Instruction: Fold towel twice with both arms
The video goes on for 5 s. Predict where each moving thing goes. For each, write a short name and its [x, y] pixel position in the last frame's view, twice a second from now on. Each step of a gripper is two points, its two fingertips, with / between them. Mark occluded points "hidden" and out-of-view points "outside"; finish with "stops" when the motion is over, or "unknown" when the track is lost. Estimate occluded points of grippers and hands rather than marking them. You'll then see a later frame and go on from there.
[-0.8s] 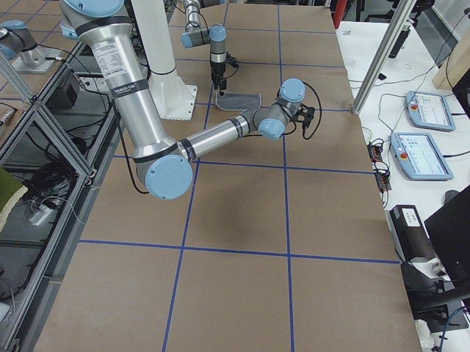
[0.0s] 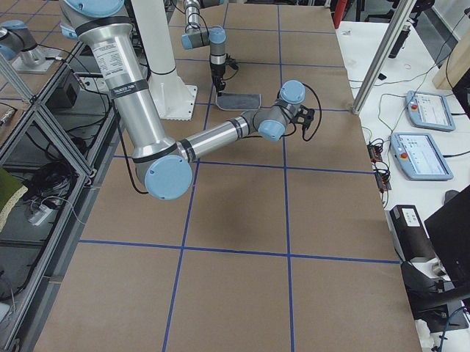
grey and pink towel: [239, 101] [242, 101] [245, 101] [249, 101] [253, 100] [258, 100] [263, 98] stops
robot's left gripper: [217, 92]/[219, 94] [218, 92]/[218, 93] [225, 89]/[225, 89] [248, 91]/[248, 91] [263, 92]/[263, 92] [266, 93]/[266, 93] [270, 91]/[270, 91] [274, 88]/[278, 88] [277, 77]/[289, 79] [290, 57]/[299, 60] [300, 24]/[303, 30]
robot's right gripper: [285, 116]/[279, 133] [285, 118]/[279, 135] [285, 118]/[279, 136] [286, 119]/[279, 136] [286, 120]/[279, 137] [286, 122]/[279, 140] [285, 125]/[279, 142] [285, 124]/[279, 142] [286, 122]/[281, 140] [294, 129]/[290, 147] [300, 164]/[302, 184]

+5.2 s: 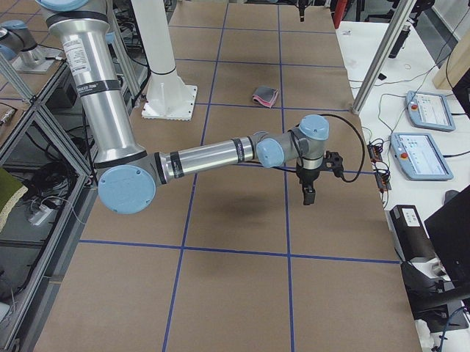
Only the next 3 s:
robot's left gripper: [301, 12]/[300, 20] [288, 0]/[284, 8] [274, 0]/[270, 8] outside outside stops
robot's right gripper: [302, 182]/[306, 202] [290, 211]/[291, 234] [267, 219]/[265, 244] [262, 204]/[259, 228] stops

